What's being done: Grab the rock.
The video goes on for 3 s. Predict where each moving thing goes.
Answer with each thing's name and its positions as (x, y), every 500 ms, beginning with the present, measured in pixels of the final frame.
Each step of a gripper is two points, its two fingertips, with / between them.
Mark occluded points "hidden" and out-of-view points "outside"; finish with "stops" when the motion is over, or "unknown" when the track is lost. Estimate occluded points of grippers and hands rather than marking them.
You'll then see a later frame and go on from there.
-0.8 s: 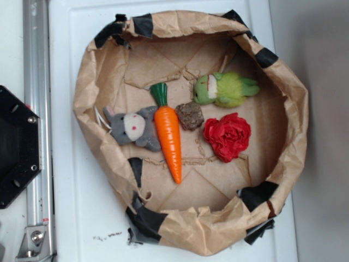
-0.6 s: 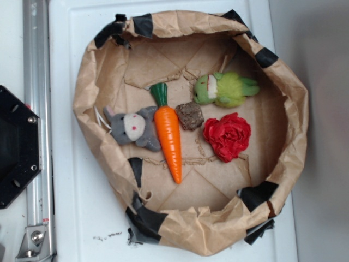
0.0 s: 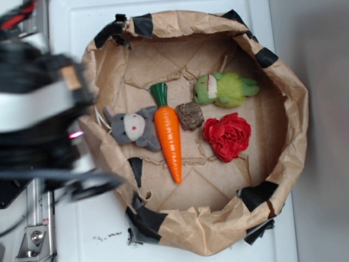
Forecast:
orange toy carrot: (168, 132) (168, 132) (168, 132) (167, 132) (164, 134) stops
black robot gripper: (46, 93)/(46, 150) (158, 83)/(157, 139) (182, 89)/(178, 139) (192, 98)/(186, 134) (192, 103)/(185, 127) (187, 95)/(182, 120) (176, 85)/(171, 112)

